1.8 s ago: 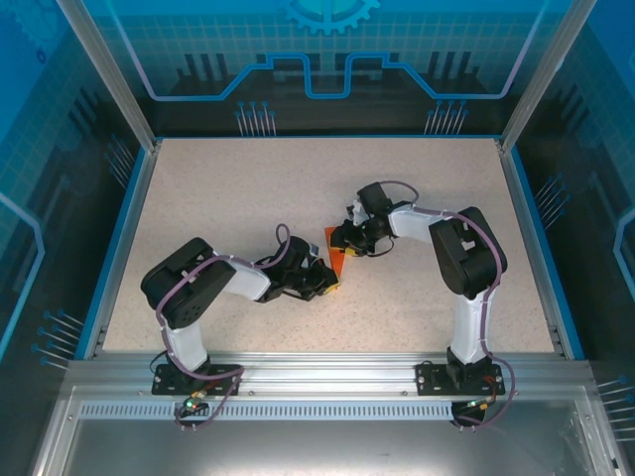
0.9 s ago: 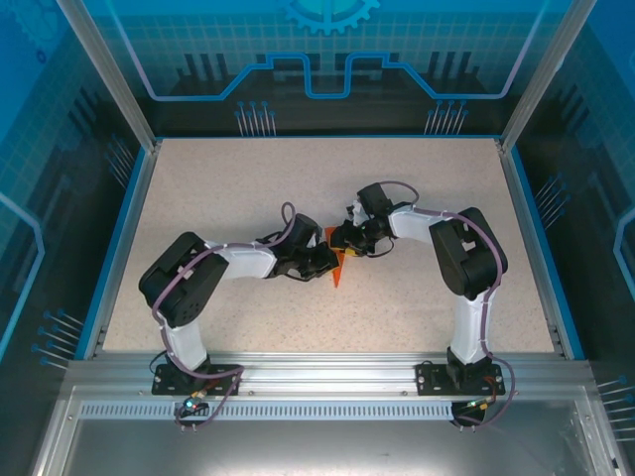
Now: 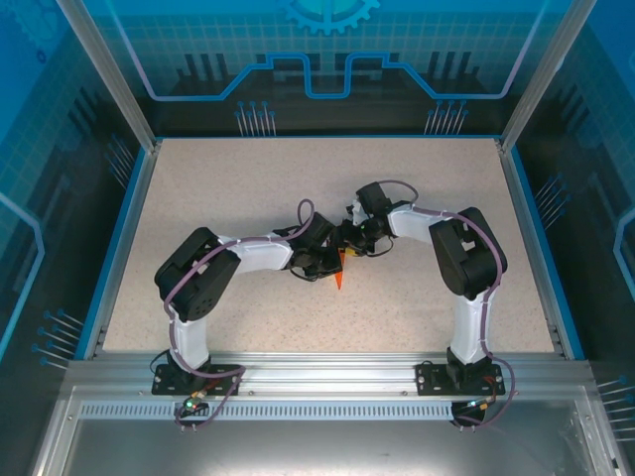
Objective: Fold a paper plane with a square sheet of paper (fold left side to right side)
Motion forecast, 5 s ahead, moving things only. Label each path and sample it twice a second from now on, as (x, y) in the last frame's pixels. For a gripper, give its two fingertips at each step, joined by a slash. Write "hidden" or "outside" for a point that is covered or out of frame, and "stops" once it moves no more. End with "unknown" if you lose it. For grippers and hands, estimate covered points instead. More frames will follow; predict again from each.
robot's right gripper: (331, 247)/(341, 251) (331, 244)/(341, 248) (330, 240)/(340, 245) (330, 236)/(340, 242) (330, 228)/(341, 234) (336, 212)/(346, 217) (332, 226)/(342, 231) (325, 225)/(336, 230) (326, 224)/(337, 228) (331, 215)/(343, 220) (338, 213)/(349, 218)

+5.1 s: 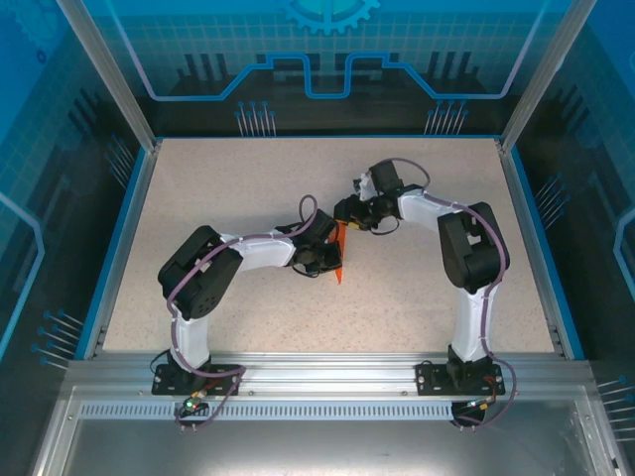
robot's left gripper: (336, 267)/(336, 267) (331, 272)/(333, 272) (344, 263)/(346, 262) (338, 264)/(340, 263) (335, 266)/(337, 266) (340, 273)/(341, 273) (346, 263)/(347, 263) (343, 268)/(344, 268) (343, 272)/(344, 272) (343, 290)/(344, 290) (330, 272)/(337, 273)
robot's right gripper: (334, 218)/(343, 223) (328, 227)/(337, 232) (328, 227)/(337, 232) (328, 228)/(338, 232) (328, 228)/(338, 232) (328, 229)/(338, 233) (328, 229)/(338, 233) (328, 229)/(338, 233) (328, 229)/(338, 233) (327, 230)/(337, 235) (328, 218)/(342, 223)

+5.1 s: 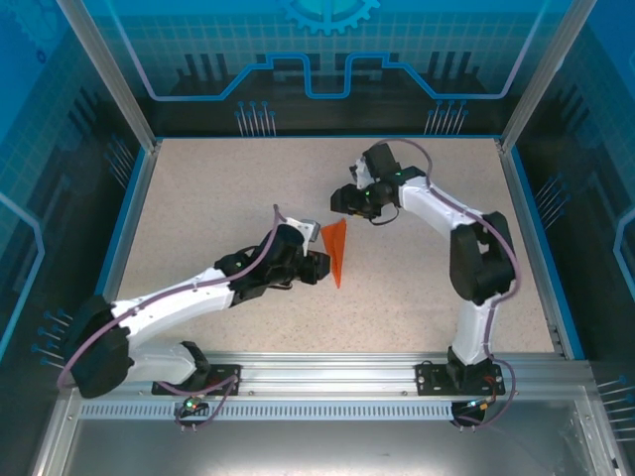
orange paper plane: (335, 247) (337, 249) (339, 252) (340, 254) (342, 258) (339, 259) (341, 260) (345, 260) (357, 253) (371, 255) (373, 258)
robot's left gripper: (320, 260)/(328, 262) (280, 247)/(295, 246) (275, 248)/(290, 247) (268, 246)/(284, 245) (260, 247)/(279, 246) (242, 253)/(267, 248) (239, 254)/(267, 247) (235, 255)/(270, 247) (236, 256)/(272, 249) stops
robot's right gripper: (332, 210)/(348, 214) (324, 255)/(347, 251) (340, 255)/(340, 255) (350, 261)/(351, 262) (363, 251)/(377, 251) (326, 272)/(341, 264) (333, 275)/(346, 265) (341, 273)/(349, 266) (359, 259)/(359, 259) (369, 265)/(372, 265) (371, 265)/(377, 264)

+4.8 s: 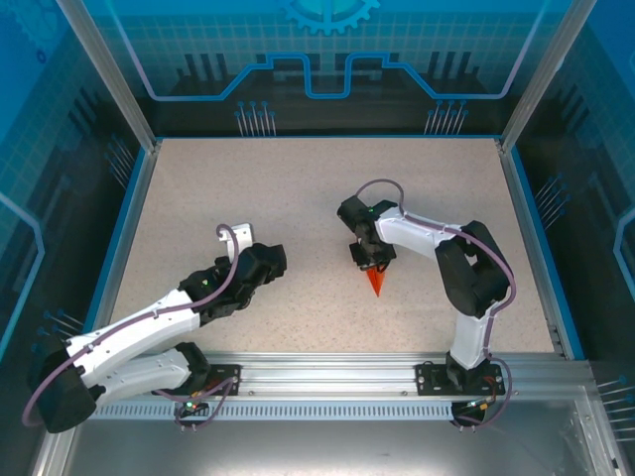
orange paper plane: (373, 257) (372, 258) (363, 237) (353, 217) (351, 217) (351, 221) stops
robot's left gripper: (238, 257)/(274, 250) (239, 257)/(275, 250) (237, 253)/(274, 247) (230, 253)/(269, 250) (230, 254)/(268, 251) (229, 254)/(268, 251) (229, 254)/(268, 250) (230, 252)/(269, 249) (189, 232)/(222, 213) (183, 238)/(217, 225) (196, 231)/(231, 226)
robot's right gripper: (369, 266)/(375, 264) (372, 272)/(377, 271) (368, 258)/(369, 258) (347, 220)/(348, 220) (350, 232)/(352, 232) (348, 234)/(354, 233) (347, 234)/(353, 232) (348, 223)/(360, 220) (394, 209)/(434, 204) (430, 250)/(465, 253) (417, 224)/(450, 222)

